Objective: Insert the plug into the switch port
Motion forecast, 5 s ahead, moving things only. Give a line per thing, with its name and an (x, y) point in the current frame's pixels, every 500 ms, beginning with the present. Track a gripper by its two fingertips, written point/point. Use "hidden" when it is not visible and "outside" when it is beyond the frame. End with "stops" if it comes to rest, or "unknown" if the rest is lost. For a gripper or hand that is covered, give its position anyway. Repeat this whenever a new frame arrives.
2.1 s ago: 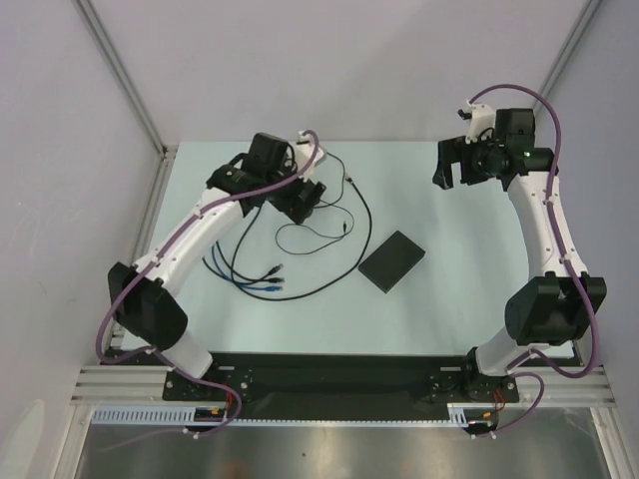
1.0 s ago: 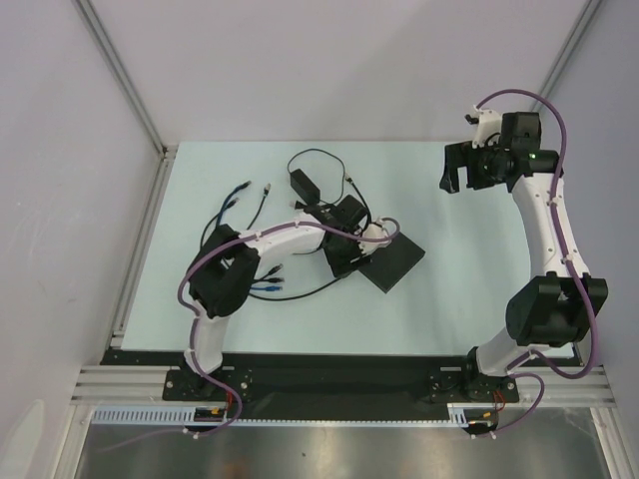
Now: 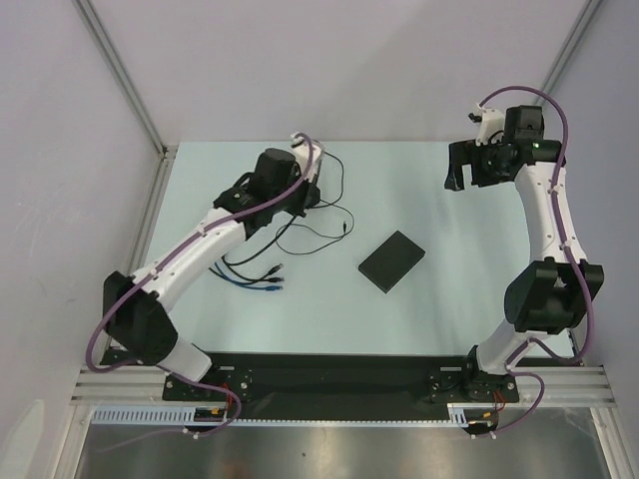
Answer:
black network switch: (391, 261) (391, 261) (391, 261) (391, 261) (391, 261) (392, 264) (397, 279) (421, 279) (445, 279) (434, 265) (423, 242)
long black ethernet cable: (260, 218) (238, 233) stops
robot's left gripper: (309, 200)/(309, 200) (269, 229)/(269, 229) (279, 235)/(297, 241) (322, 231)/(329, 238) (297, 221)/(307, 225) (281, 222)/(292, 225) (279, 227)/(290, 229) (282, 225)/(293, 228) (285, 227)/(297, 231) (294, 235)/(306, 244) (317, 248)/(325, 259)
robot's right gripper: (447, 185)/(479, 179) (440, 187)/(470, 180) (432, 211)/(460, 205) (424, 217)/(444, 216) (370, 252)/(386, 238) (353, 264)/(359, 255) (392, 295)/(395, 283) (441, 273)/(458, 245) (468, 321)/(487, 302) (445, 301)/(464, 292) (428, 264)/(449, 257)

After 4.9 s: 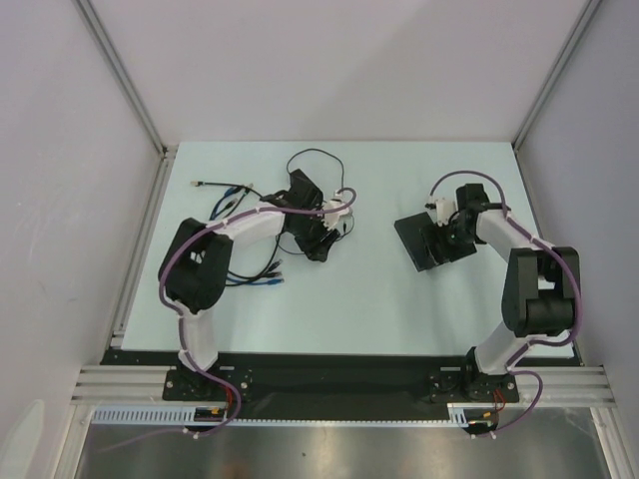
robot's left gripper: (317, 248)/(325, 259) (325, 259)/(325, 259) (326, 278)/(326, 278) (336, 267)/(336, 267) (337, 265)/(337, 265) (336, 265)/(336, 265) (328, 228)/(335, 231) (343, 206)/(352, 214) (358, 206)/(363, 211) (364, 206)/(367, 211) (369, 209)/(369, 209)
robot's right gripper: (428, 266)/(450, 259) (416, 239)/(436, 236) (395, 239)/(410, 243) (376, 243)/(386, 250) (372, 243)/(377, 249) (373, 241)/(373, 241) (381, 201)/(381, 201) (371, 199)/(371, 199) (369, 202)/(369, 202) (368, 203)/(368, 203) (369, 201)/(375, 206)

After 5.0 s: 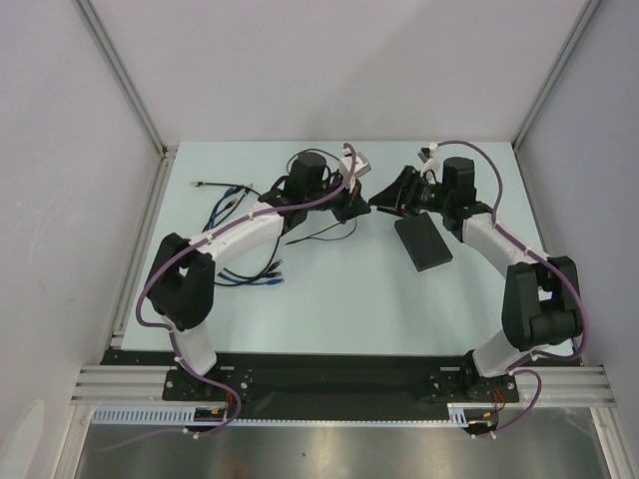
black network switch: (423, 242) (422, 242) (419, 242) (416, 242) (406, 244) (403, 244) (402, 244) (401, 244) stops
black power adapter with cord and plug: (321, 196) (321, 198) (323, 202) stops
robot's left gripper: (369, 209)/(369, 209) (370, 254)/(370, 254) (383, 267)/(383, 267) (386, 271)/(386, 271) (382, 269)/(382, 269) (379, 263)/(379, 263) (378, 265)/(378, 265) stops
robot's right gripper: (371, 201)/(379, 206) (436, 217)/(452, 225) (435, 242)/(451, 249) (433, 246)/(443, 249) (417, 248)/(422, 249) (416, 248)/(422, 249) (414, 248)/(420, 249) stops

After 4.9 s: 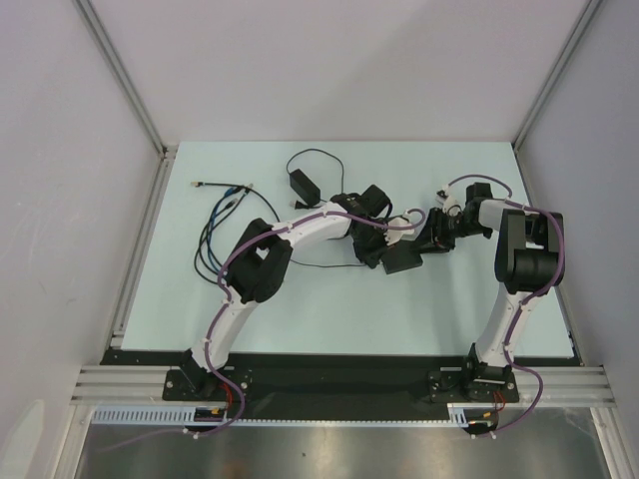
robot's left gripper: (374, 268)/(374, 268) (373, 270)/(373, 270) (372, 272)/(372, 272) (370, 278)/(370, 278) (367, 280)/(367, 280) (365, 280)/(365, 280) (368, 279)/(368, 279) (371, 279)/(371, 279) stops
robot's right gripper: (411, 247)/(416, 251) (409, 248)/(415, 252) (409, 250)/(414, 255) (408, 255)/(414, 262) (411, 257)/(418, 266) (417, 258)/(425, 267) (411, 256)/(419, 264) stops

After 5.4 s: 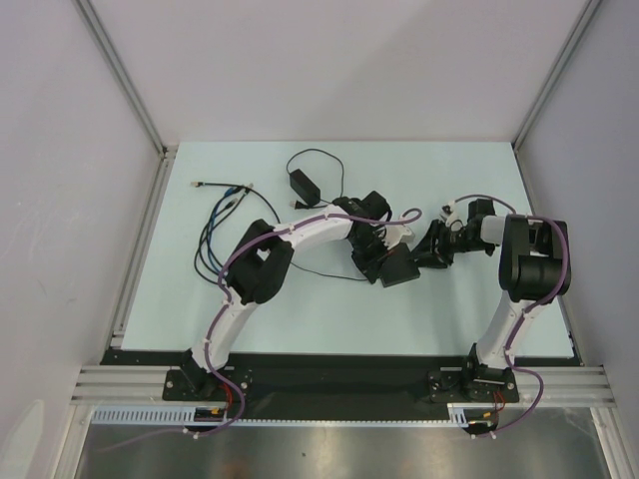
black network switch: (395, 258) (394, 257) (398, 251) (399, 246) (399, 245) (401, 249) stops
black power adapter with cord and plug: (324, 211) (324, 211) (325, 209) (325, 209) (324, 209) (323, 200) (321, 195) (321, 195) (327, 197) (394, 190) (406, 186)
robot's left gripper: (374, 282)/(374, 282) (376, 281)/(376, 281) (377, 278)/(377, 278) (370, 249)/(376, 256) (365, 241)/(371, 248) (382, 226)/(390, 234) (322, 174)/(334, 179) (269, 187)/(283, 190) (267, 194)/(282, 198) (293, 215)/(305, 221) (303, 223)/(315, 229)
robot's right gripper: (407, 257)/(414, 264) (406, 255)/(411, 260) (405, 251)/(410, 255) (421, 247)/(428, 254) (420, 249)/(425, 253) (408, 269)/(413, 272) (404, 230)/(414, 231) (345, 206)/(357, 201) (366, 200)/(366, 200) (443, 190)/(443, 190) (449, 208)/(461, 206)

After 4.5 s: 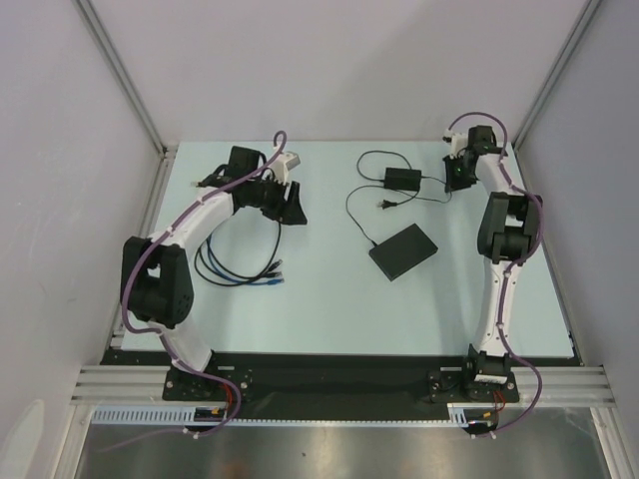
black network switch: (403, 251) (403, 251) (403, 251) (351, 277) (349, 277) (351, 276) (377, 250) (385, 243) stops
black power adapter with cord and plug: (399, 190) (406, 186) (406, 186) (398, 189) (397, 190) (397, 190) (408, 181) stops
robot's left gripper: (294, 216)/(306, 222) (304, 223)/(315, 230) (305, 227)/(317, 233) (302, 252)/(311, 263) (311, 306)/(310, 318) (332, 306)/(333, 317) (353, 255)/(357, 268) (357, 241)/(363, 254) (229, 167)/(247, 171) (252, 263)/(259, 274) (264, 236)/(274, 245)
robot's right gripper: (446, 191)/(446, 191) (449, 208)/(460, 205) (430, 239)/(436, 237) (388, 272)/(395, 270) (401, 237)/(411, 236) (377, 231)/(386, 232) (385, 236)/(393, 237) (401, 242)/(413, 243) (404, 213)/(425, 212) (396, 214)/(416, 211) (391, 217)/(411, 212)

